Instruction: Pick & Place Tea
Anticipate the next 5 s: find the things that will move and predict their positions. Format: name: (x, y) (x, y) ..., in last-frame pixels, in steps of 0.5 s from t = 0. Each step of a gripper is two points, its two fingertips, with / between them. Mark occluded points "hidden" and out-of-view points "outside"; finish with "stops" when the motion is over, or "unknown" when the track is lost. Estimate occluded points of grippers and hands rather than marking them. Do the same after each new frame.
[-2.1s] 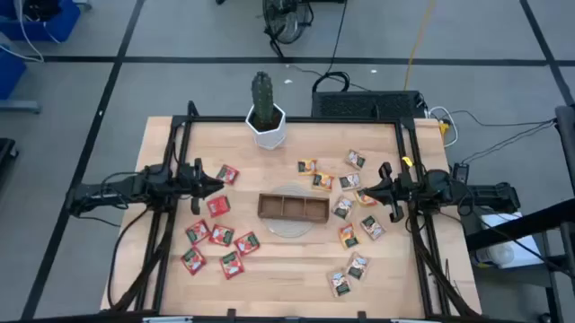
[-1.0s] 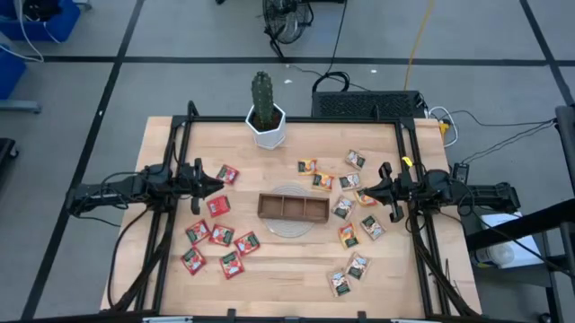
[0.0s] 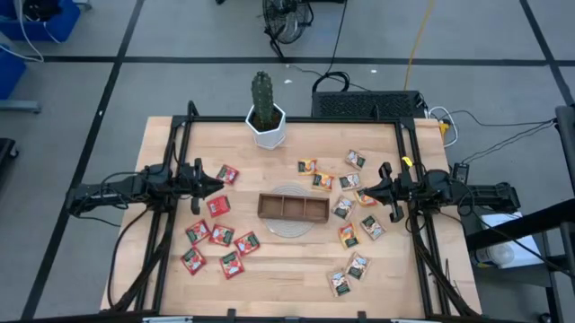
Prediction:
robot's right gripper: (364, 191)/(364, 191) (364, 191)/(364, 191) (364, 191)/(364, 191) (364, 191)/(364, 191) (364, 191)/(364, 191) (364, 191)/(364, 191) (364, 191)/(364, 191) (366, 189)/(366, 189) (363, 194)/(363, 194) (355, 185)/(356, 178) (353, 164)/(360, 155)

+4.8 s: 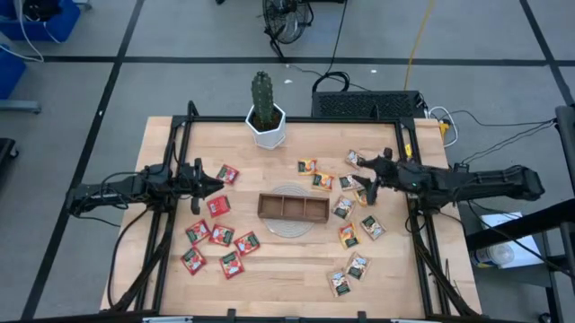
beige tea packet: (355, 159) (355, 159) (355, 159) (355, 159) (355, 159) (356, 159) (357, 159) (358, 160) (355, 161) (351, 168) (334, 175)
robot's right gripper: (351, 172)/(356, 161) (345, 162)/(352, 154) (338, 158)/(344, 149) (344, 164)/(348, 154) (345, 164)/(350, 154) (350, 159)/(353, 153) (351, 160)/(359, 149) (348, 163)/(359, 152) (354, 164)/(360, 157) (356, 160)/(357, 159) (337, 164)/(337, 164)

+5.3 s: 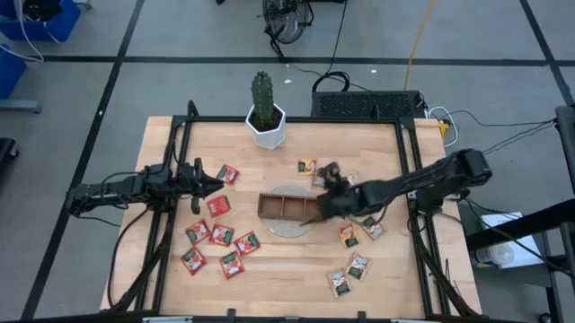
beige tea packet: (319, 179) (314, 194) (313, 205) hidden hidden hidden hidden hidden hidden hidden hidden
robot's right gripper: (323, 176)/(323, 176) (319, 193)/(319, 193) (319, 198)/(318, 198) (319, 195)/(314, 191) (302, 187)/(302, 179) (310, 205)/(308, 192) (310, 213)/(307, 201) (311, 210)/(309, 202) (309, 202)/(309, 201) (312, 195)/(312, 195) (314, 191)/(314, 191)

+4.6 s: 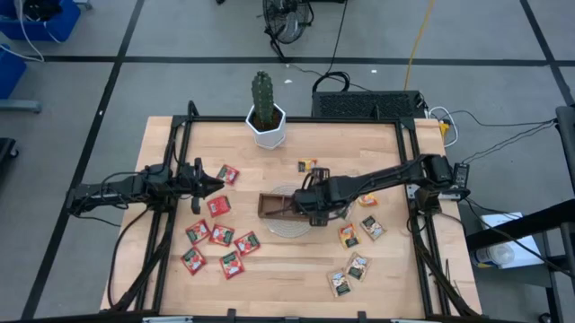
robot's right gripper: (313, 193)/(313, 193) (314, 191)/(314, 191) (314, 192)/(314, 191) (307, 191)/(308, 185) (312, 209)/(312, 209) (310, 213)/(310, 213) (313, 215)/(313, 215) (316, 204)/(316, 204) (315, 203)/(315, 203) (313, 199)/(313, 199) (344, 177)/(345, 174)

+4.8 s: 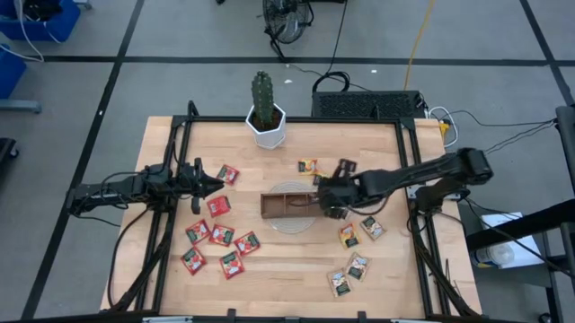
beige tea packet: hidden hidden hidden (349, 181) (352, 181) (362, 179) (371, 178) (371, 178) (369, 178) (362, 181) (342, 183)
robot's right gripper: (329, 182)/(329, 182) (347, 182)/(352, 174) (348, 187)/(351, 175) (350, 189)/(351, 183) (348, 176)/(348, 176) (356, 158)/(356, 157) (364, 172)/(373, 161) (369, 179)/(377, 168) (367, 181)/(370, 178) (365, 173)/(365, 173) (340, 178)/(340, 178)

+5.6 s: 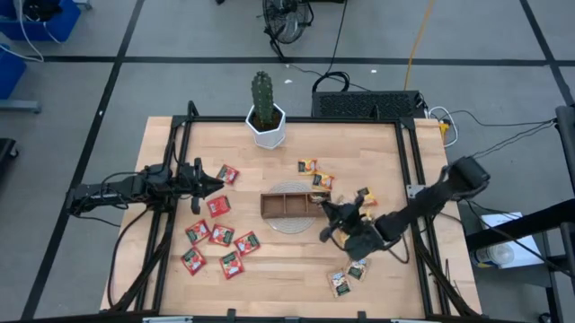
beige tea packet: (320, 200) (317, 197) (314, 198) (308, 198) (307, 202) stops
robot's right gripper: (322, 201)/(322, 201) (319, 193)/(319, 193) (313, 195)/(313, 195) (310, 196)/(314, 193) (309, 195)/(314, 190) (293, 188)/(295, 179) (302, 199)/(301, 188) (303, 200)/(301, 189) (305, 197)/(304, 191) stops

